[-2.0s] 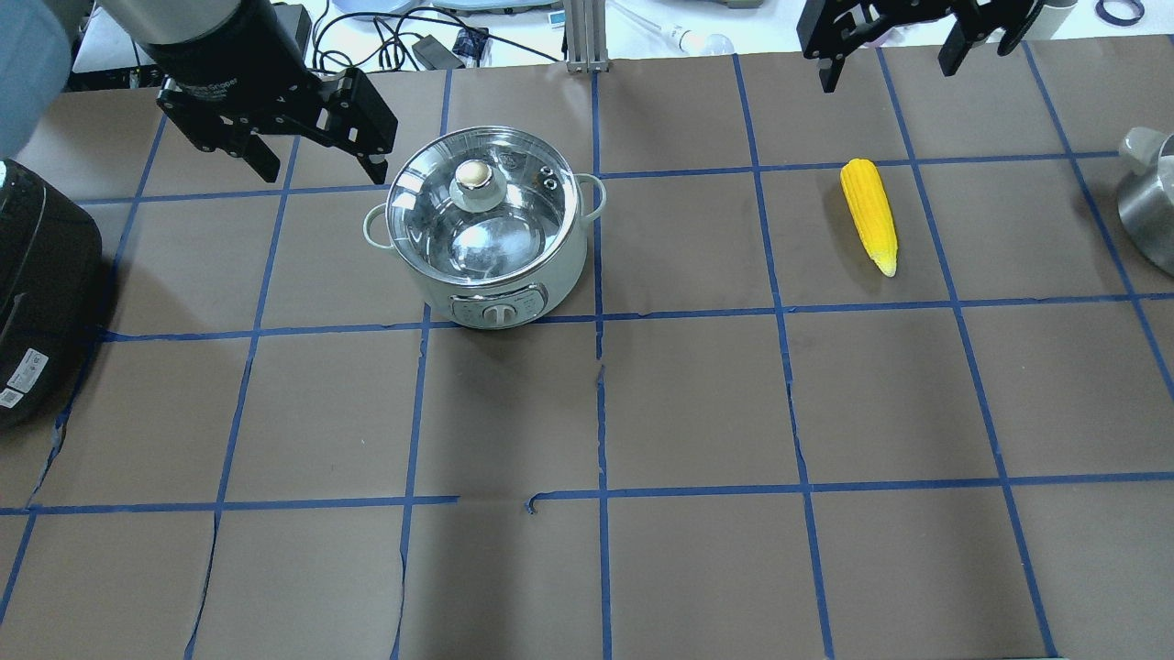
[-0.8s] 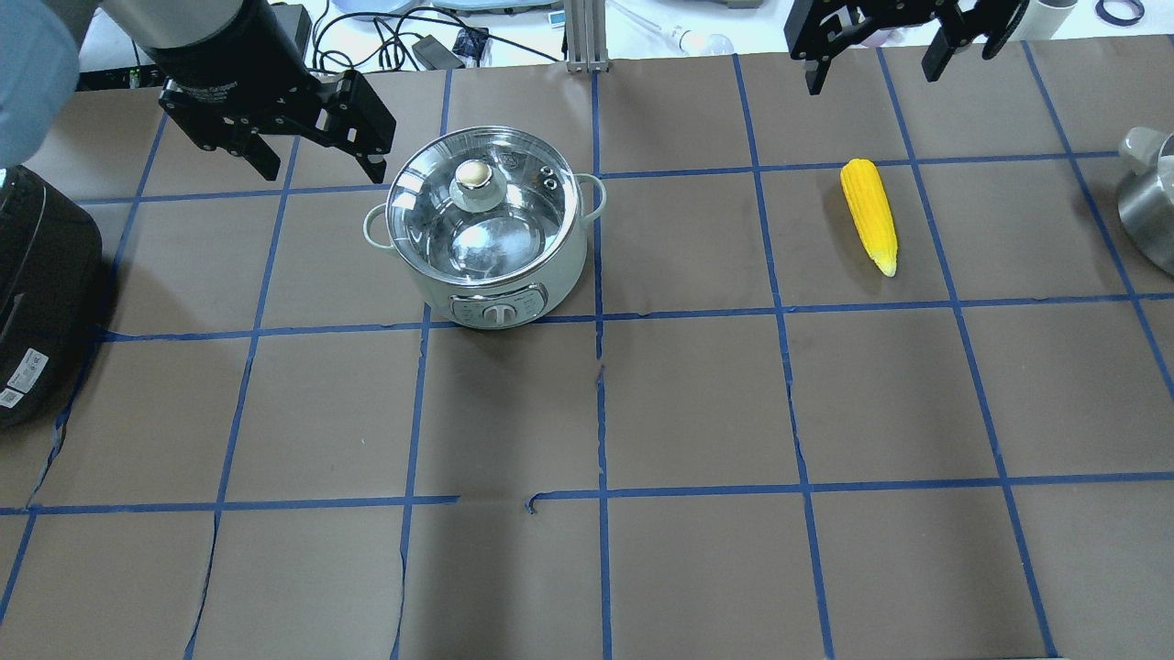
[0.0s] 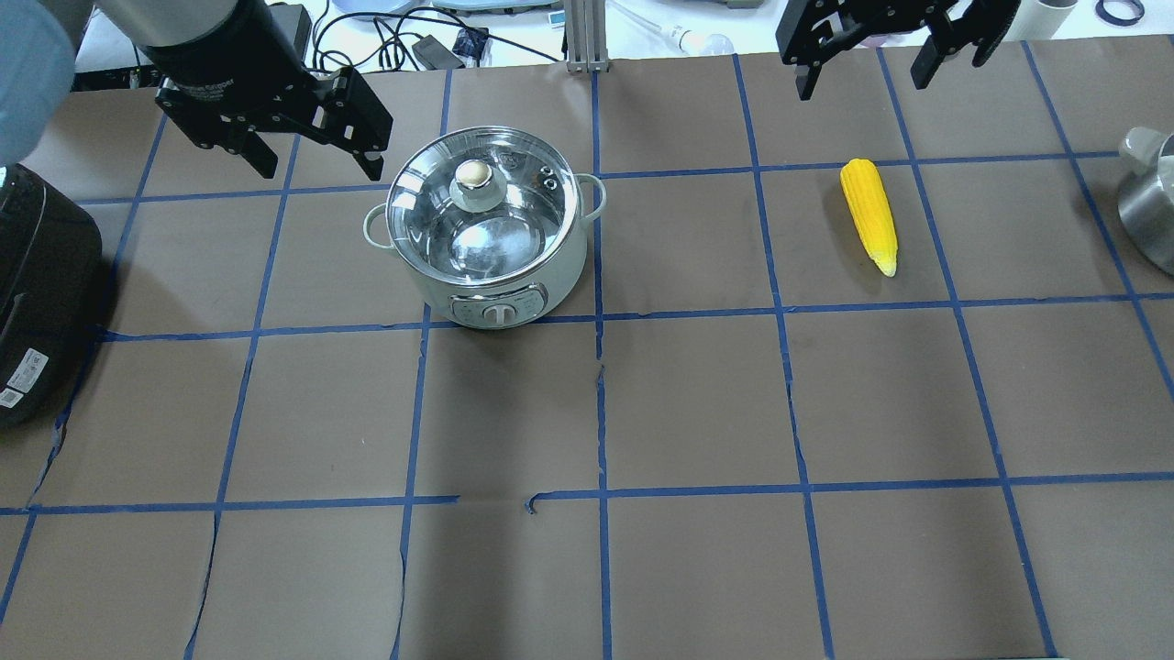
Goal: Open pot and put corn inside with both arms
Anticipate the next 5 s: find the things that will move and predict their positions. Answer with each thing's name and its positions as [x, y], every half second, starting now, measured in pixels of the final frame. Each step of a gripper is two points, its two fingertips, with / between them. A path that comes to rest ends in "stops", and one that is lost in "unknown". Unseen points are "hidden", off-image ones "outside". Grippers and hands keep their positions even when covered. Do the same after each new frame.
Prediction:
robot's left gripper: [278, 171]/[375, 172] [276, 172]/[373, 173] [276, 173]/[373, 173] [276, 173]/[373, 174] [282, 177]/[378, 177] [285, 176]/[381, 176] [291, 173]/[387, 172] [292, 169]/[386, 167] [288, 169]/[382, 167] [290, 167]/[382, 167] [355, 123]/[432, 114]
robot's right gripper: [807, 92]/[912, 82] [807, 90]/[912, 81] [808, 79]/[913, 71] [809, 74]/[914, 66] [822, 73]/[926, 67] [826, 65]/[929, 58] [823, 65]/[926, 59] [823, 67]/[926, 61] [810, 84]/[905, 79] [817, 99]/[900, 97] [843, 135]/[912, 134]

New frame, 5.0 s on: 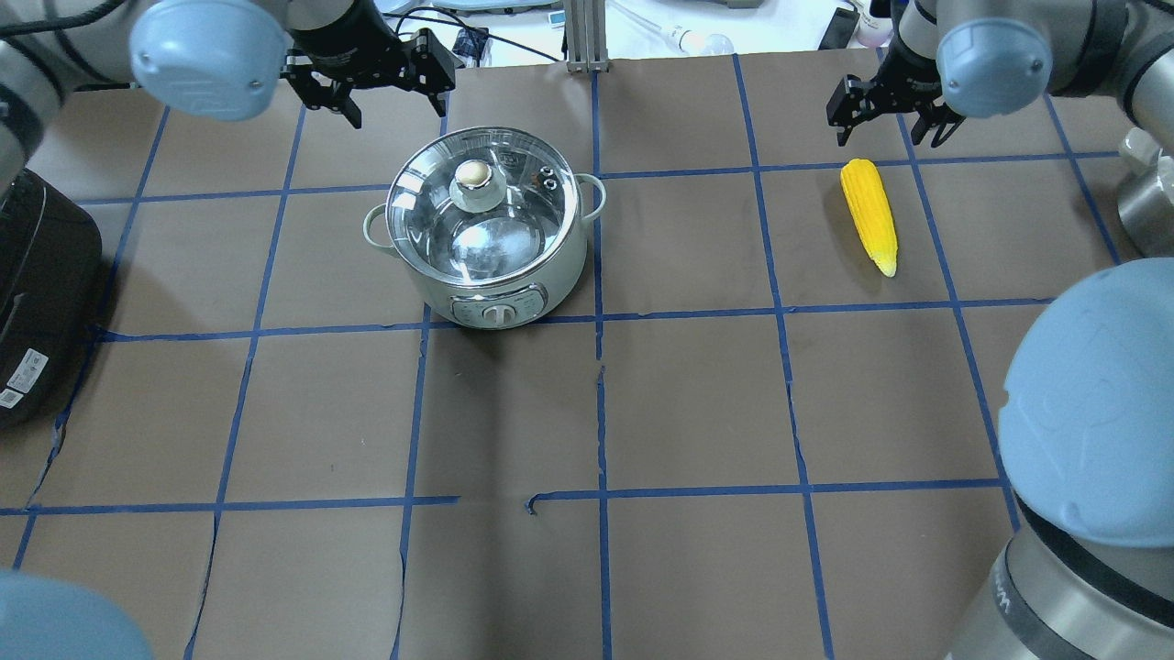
glass pot lid: [482, 203] [482, 203] [482, 203] [482, 202] [466, 184] [390, 155] [268, 203] [239, 276] [253, 300] [259, 310] [259, 310]
yellow corn cob: [869, 214] [869, 214] [869, 214] [872, 215] [877, 211] [868, 193] [757, 182] [597, 187] [520, 201] [487, 211] [485, 218]
robot's left gripper: [365, 122]/[442, 110] [457, 152]/[525, 142] [453, 166]/[521, 162] [447, 182]/[507, 179] [453, 164]/[491, 161] [363, 115]/[404, 114] [209, 174]/[244, 176] [216, 266]/[248, 268] [222, 288]/[261, 292] [167, 237]/[239, 238] [206, 186]/[303, 181]
robot's right gripper: [844, 139]/[912, 138] [845, 177]/[906, 176] [841, 193]/[898, 192] [840, 197]/[887, 193] [854, 194]/[880, 189] [859, 168]/[880, 164] [745, 149]/[767, 146] [570, 148]/[595, 149] [491, 172]/[516, 175] [480, 163]/[505, 167] [459, 152]/[514, 169]

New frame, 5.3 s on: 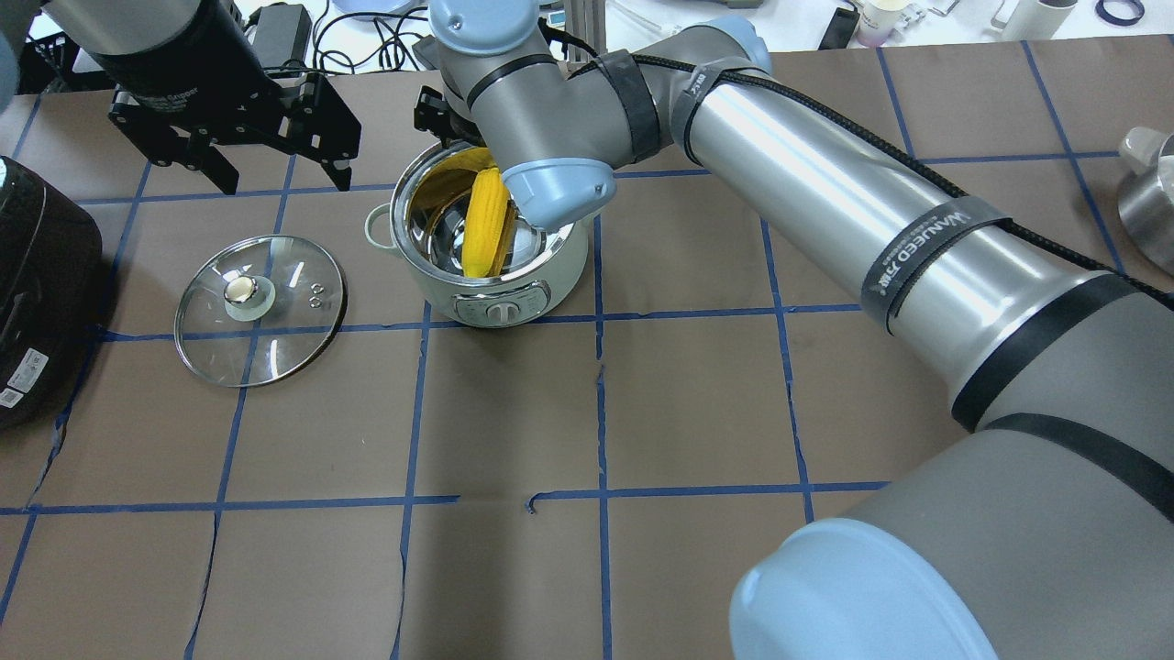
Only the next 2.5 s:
robot's right gripper: [455, 141]/[525, 162] [538, 115]/[612, 126] [695, 101]/[777, 103] [777, 108]/[875, 108] [793, 129]/[897, 122] [787, 134]/[891, 127]

